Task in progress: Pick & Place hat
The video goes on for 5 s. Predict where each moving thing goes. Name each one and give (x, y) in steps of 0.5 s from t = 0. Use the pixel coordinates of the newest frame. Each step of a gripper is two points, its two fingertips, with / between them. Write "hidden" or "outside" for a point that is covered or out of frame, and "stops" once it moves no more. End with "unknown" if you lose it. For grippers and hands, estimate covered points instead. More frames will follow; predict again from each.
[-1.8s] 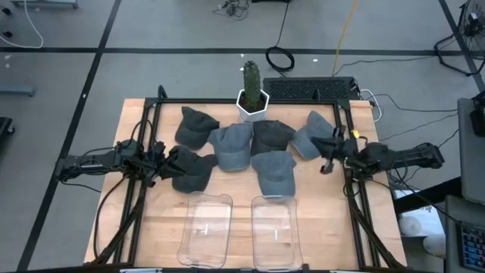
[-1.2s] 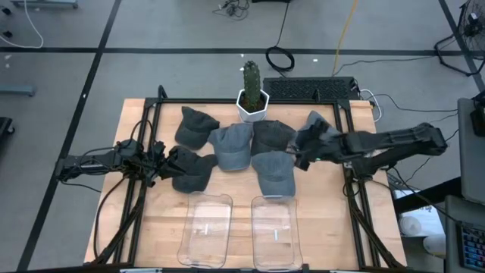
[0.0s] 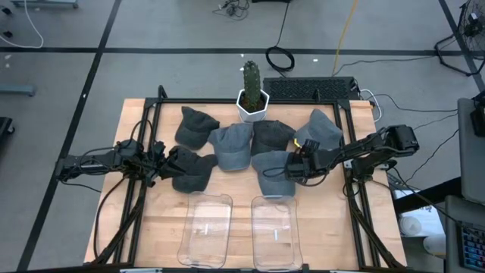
blue-grey baseball cap: (318, 133) (319, 133) (323, 127) (324, 127) (323, 125) (307, 129) (301, 118) (282, 125) (265, 134) (249, 146) (236, 154)
robot's left gripper: (186, 172)/(184, 175) (186, 172)/(184, 175) (186, 172)/(184, 175) (186, 172)/(184, 175) (186, 172)/(184, 175) (186, 172)/(184, 175) (186, 172)/(184, 175) (186, 172)/(184, 175) (185, 170)/(182, 173) (185, 150)/(184, 152) (186, 143)/(184, 144)
robot's right gripper: (301, 161)/(304, 150) (298, 154)/(301, 143) (308, 150)/(311, 140) (315, 143)/(320, 134) (320, 137)/(320, 137) (314, 135)/(314, 135) (314, 126)/(314, 126) (295, 136)/(295, 136) (287, 147)/(287, 147) (274, 157)/(274, 157) (263, 159)/(263, 159)

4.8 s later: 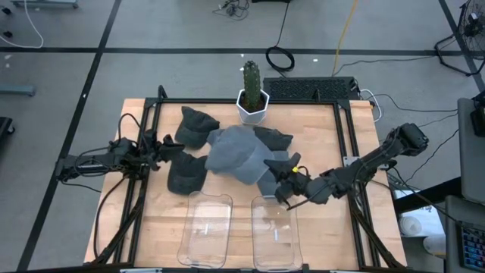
blue-grey baseball cap: (238, 154) (232, 159) (227, 162) (226, 162) (227, 162) (228, 159) (228, 159) (227, 157) (221, 159) (214, 161) (204, 179)
robot's left gripper: (186, 147)/(185, 149) (189, 146)/(186, 147) (197, 150)/(192, 152) (209, 154)/(203, 157) (218, 163)/(209, 168) (220, 163)/(212, 168) (223, 155)/(219, 159) (216, 163)/(210, 166) (214, 159)/(214, 160) (212, 156)/(212, 156) (201, 182)/(201, 183)
robot's right gripper: (265, 160)/(265, 160) (258, 164)/(258, 164) (252, 164)/(252, 164) (252, 162)/(252, 162) (252, 161)/(252, 161) (253, 160)/(253, 160) (254, 161)/(254, 161) (254, 159)/(254, 159) (254, 160)/(254, 158) (263, 156)/(268, 143) (275, 148)/(279, 134)

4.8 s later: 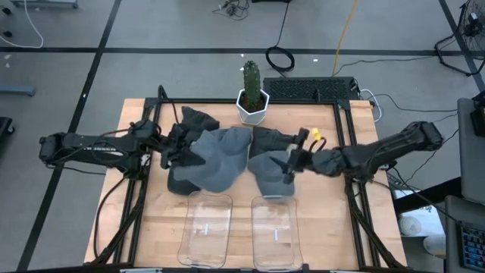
blue-grey baseball cap: (209, 162) (203, 200) (206, 221) (206, 225) (208, 227) (209, 229) (209, 228) (208, 225) (207, 226) stops
robot's left gripper: (206, 163)/(206, 163) (195, 206)/(195, 206) (197, 227)/(197, 227) (192, 223)/(192, 223) (193, 229)/(193, 229) (191, 232)/(191, 232) (197, 224)/(197, 224) (197, 223)/(197, 223) (194, 227)/(194, 227) (193, 228)/(193, 228) (193, 233)/(193, 233)
robot's right gripper: (270, 155)/(275, 139) (275, 145)/(280, 130) (274, 146)/(277, 131) stops

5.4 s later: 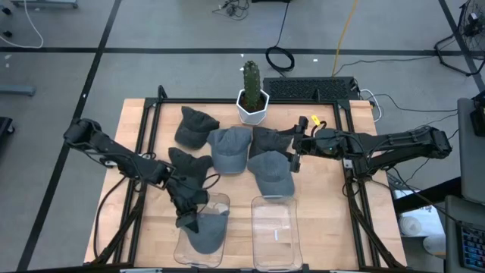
robot's left gripper: (198, 231)/(198, 233) (203, 217)/(201, 222) (210, 192)/(204, 199) (207, 201)/(202, 209) (205, 239)/(205, 239) (221, 242)/(221, 242) (230, 223)/(230, 223) (225, 216)/(225, 216) (217, 202)/(217, 202) (181, 212)/(181, 212) (186, 209)/(186, 209)
robot's right gripper: (273, 147)/(276, 133) (273, 147)/(276, 133) (273, 158)/(274, 144) (293, 149)/(294, 134) (293, 151)/(294, 137) stops

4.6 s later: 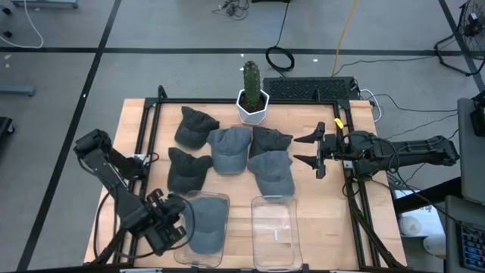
blue-grey baseball cap: (205, 224) (207, 224) (215, 228) (208, 227) stops
robot's left gripper: (176, 212)/(176, 212) (188, 208)/(188, 208) (203, 212)/(203, 212) (201, 209)/(201, 210) (201, 208)/(201, 208) (213, 205)/(213, 206) (206, 187)/(206, 187) (204, 174)/(203, 175) stops
robot's right gripper: (293, 154)/(294, 140) (293, 154)/(294, 140) (293, 154)/(294, 140) (293, 154)/(294, 140) (293, 155)/(294, 141) (293, 155)/(294, 141) (292, 158)/(293, 145) (281, 159)/(282, 147) (267, 158)/(265, 148) (271, 164)/(270, 155) (278, 171)/(276, 163)

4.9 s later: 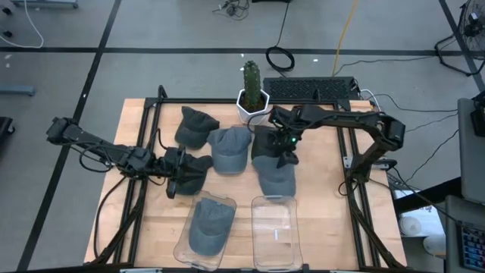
blue-grey baseball cap: (276, 176) (276, 175) (276, 175) (277, 176) (278, 177) (275, 175) (266, 174) (255, 174) (248, 170) (248, 172) (251, 180)
robot's left gripper: (204, 172)/(203, 176) (204, 172)/(203, 176) (204, 172)/(203, 176) (204, 172)/(203, 176) (204, 172)/(203, 176) (204, 172)/(203, 176) (204, 172)/(203, 176) (204, 170)/(203, 174) (213, 162)/(212, 166) (220, 158)/(217, 166) (232, 151)/(229, 158)
robot's right gripper: (277, 169)/(275, 160) (276, 166)/(274, 156) (274, 162)/(272, 152) (277, 173)/(275, 166) (279, 172)/(277, 166) (277, 168)/(277, 167) (275, 164)/(275, 164) (263, 163)/(263, 163) (258, 160)/(258, 160) (259, 165)/(259, 165) (257, 179)/(257, 179)

